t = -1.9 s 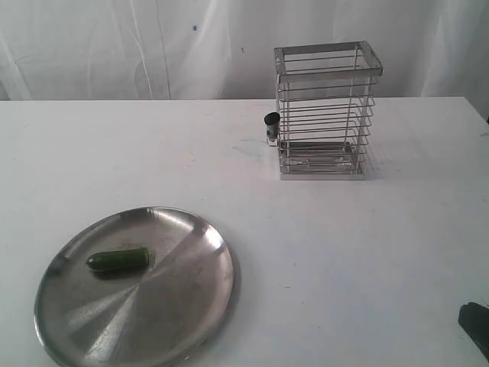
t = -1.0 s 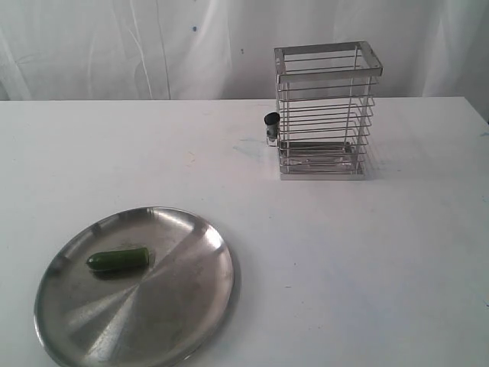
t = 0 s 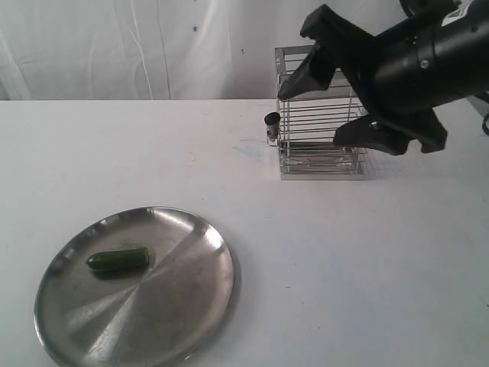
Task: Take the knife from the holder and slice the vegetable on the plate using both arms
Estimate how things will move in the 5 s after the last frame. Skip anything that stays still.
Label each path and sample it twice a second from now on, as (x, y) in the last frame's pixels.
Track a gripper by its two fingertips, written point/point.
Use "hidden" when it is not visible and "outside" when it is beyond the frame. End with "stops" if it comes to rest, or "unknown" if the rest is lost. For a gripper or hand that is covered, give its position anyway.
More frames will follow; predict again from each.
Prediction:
black knife: (273, 128) (273, 128) (273, 128) (273, 128) (273, 128) (275, 127) (264, 126) (262, 127) (255, 128) (249, 130) (251, 128)
wire knife holder: (324, 112) (324, 112) (324, 112) (324, 112) (324, 112) (323, 110) (284, 104) (271, 103) (263, 99) (259, 98) (259, 98)
robot's right gripper: (281, 93)/(328, 138) (271, 76)/(305, 121) (259, 98)/(291, 137) (252, 106)/(278, 139) (254, 118)/(269, 137) (257, 121)/(269, 136) (263, 113)/(276, 124) (275, 118)/(287, 121) (267, 126)/(279, 125) (258, 130)/(278, 126) (253, 124)/(276, 125)

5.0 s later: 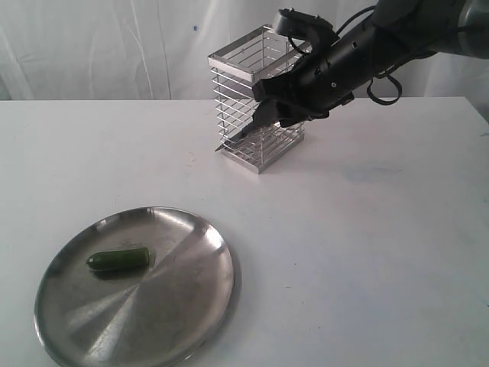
black knife: (251, 128) (253, 127) (253, 127) (253, 127) (248, 135) (244, 127) (264, 93) (287, 96) (317, 88) (268, 144) (224, 195)
wire knife holder: (259, 98) (259, 98) (259, 98) (259, 98) (253, 99) (228, 102) (223, 99) stops
robot's right gripper: (253, 124)/(276, 125) (256, 101)/(282, 115) (253, 104)/(278, 118) (254, 116)/(276, 129) (260, 117)/(270, 122) (261, 98)/(270, 102) (287, 61)/(297, 65) (313, 61)/(324, 64) (362, 65)/(377, 59) (307, 182)/(321, 169) (214, 213)/(228, 198)

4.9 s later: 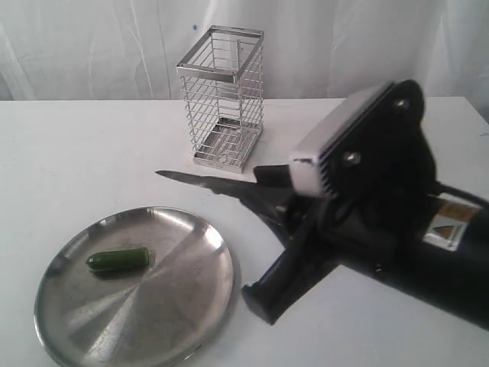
black knife: (229, 188) (202, 224) (182, 252) (191, 247) (201, 242) (211, 226) (218, 205) (219, 198) (219, 190) (219, 181) (215, 185)
round steel plate: (134, 288) (134, 288) (134, 288) (134, 288) (134, 288) (134, 288) (134, 288) (136, 285) (139, 278) (142, 271) (148, 256)
green cucumber: (118, 259) (118, 259) (118, 259) (118, 259) (118, 259) (118, 259) (118, 259) (119, 257) (121, 250) (124, 243) (128, 231)
robot's left gripper: outside outside outside outside outside (15, 344)/(17, 342) (89, 337)/(91, 338) outside outside outside (127, 320)/(129, 323)
robot's right gripper: (234, 196)/(249, 182) (196, 245)/(211, 233) (175, 263)/(190, 252) (180, 256)/(196, 246) (179, 260)/(194, 249) (203, 234)/(219, 224) (207, 211)/(225, 202) (213, 202)/(230, 193) (214, 195)/(232, 187) (218, 182)/(237, 174) (215, 187)/(233, 179)

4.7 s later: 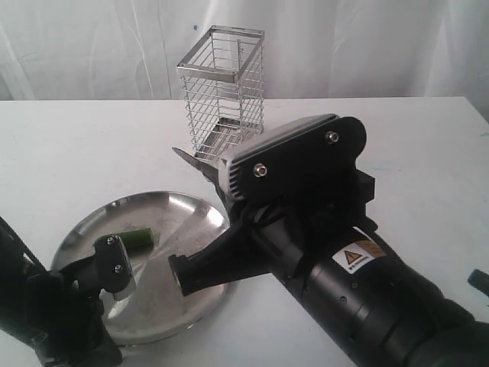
black knife: (219, 178) (213, 190) (206, 202) (170, 213) (167, 214) (162, 217) (163, 212) (158, 216) (154, 217) stops
round steel plate: (143, 268) (152, 248) (160, 228) (158, 224) (158, 224) (158, 224) (156, 224) (149, 226) (145, 227) stops
green cucumber: (125, 241) (130, 224) (136, 207) (135, 203) (135, 203) (135, 203) (133, 204) (126, 206) (121, 208) stops
robot's left gripper: (119, 362)/(120, 364) (136, 304)/(138, 306) (129, 231)/(142, 243) (71, 177)/(91, 182) (70, 175)/(90, 181) (78, 189)/(97, 193) (75, 182)/(95, 187) (75, 181)/(95, 186) (75, 181)/(95, 186) (83, 178)/(95, 178) (135, 161)/(138, 160)
robot's right gripper: (216, 185)/(234, 177) (217, 189)/(235, 181) (209, 210)/(225, 198) (157, 226)/(170, 213) (162, 220)/(178, 214) (161, 222)/(176, 215) (159, 217)/(173, 211) (162, 235)/(176, 229) (158, 255)/(172, 250) (160, 264)/(173, 258) (161, 264)/(174, 258)

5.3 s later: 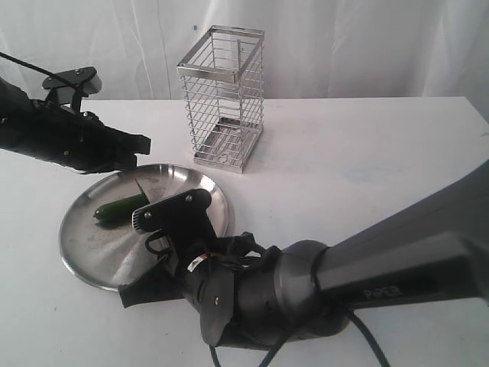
black knife: (156, 213) (155, 214) (153, 216) (153, 217) (152, 218) (152, 219) (151, 220) (151, 221) (149, 221) (147, 225) (145, 233)
round steel plate: (144, 227) (144, 227) (144, 227) (144, 227) (144, 227) (144, 227) (144, 227) (144, 228) (142, 228) (139, 229) (134, 232)
green cucumber: (121, 208) (121, 208) (121, 209) (121, 210) (121, 210) (121, 210) (121, 210) (120, 210) (118, 211) (111, 211) (104, 215)
robot's left gripper: (136, 161)/(138, 161) (136, 161)/(138, 161) (142, 187)/(145, 187) (139, 181)/(142, 180) (139, 181)/(141, 180) (137, 188)/(140, 187) (140, 175)/(142, 174) (141, 186)/(143, 186) (135, 163)/(137, 163) (117, 198)/(119, 198) (116, 199)/(119, 199)
robot's right gripper: (166, 258)/(179, 252) (165, 261)/(178, 255) (159, 261)/(172, 255) (159, 262)/(172, 256) (163, 263)/(176, 257) (162, 264)/(176, 258) (162, 264)/(176, 258) (160, 264)/(174, 258) (160, 265)/(173, 259) (152, 258)/(165, 252) (155, 267)/(168, 261)

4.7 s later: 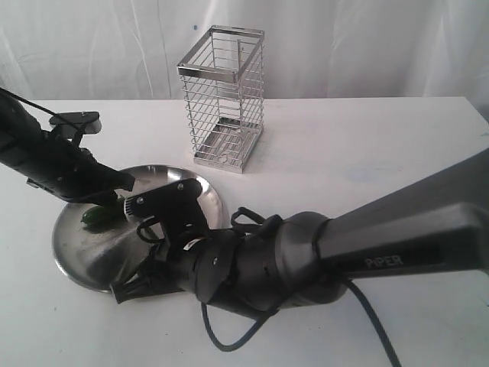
black knife: (146, 228) (145, 237) (144, 246) (145, 242) (155, 231) (151, 229) (151, 230) (155, 235) (157, 233) (158, 231) (151, 233)
round steel plate: (138, 229) (132, 234) (127, 238) (129, 235) (134, 229) (134, 229) (135, 231) (139, 239) (138, 241) stops
green cucumber: (108, 212) (101, 217) (94, 222) (99, 219) (115, 209) (115, 209) (115, 209) (114, 213) (108, 221) (103, 228) (102, 229)
robot's left gripper: (116, 199)/(119, 199) (116, 199)/(119, 199) (116, 197)/(118, 196) (115, 194)/(117, 194) (113, 202)/(116, 202) (113, 200)/(115, 200) (112, 200)/(115, 200) (113, 199)/(115, 199) (113, 200)/(115, 200) (109, 179)/(112, 179) (108, 172)/(111, 172)
robot's right gripper: (157, 260)/(170, 253) (155, 272)/(168, 265) (149, 287)/(162, 280) (158, 276)/(171, 270) (164, 262)/(176, 257) (148, 249)/(160, 245) (154, 259)/(166, 254) (162, 269)/(174, 263) (172, 272)/(184, 265) (170, 245)/(183, 238) (152, 258)/(166, 251)

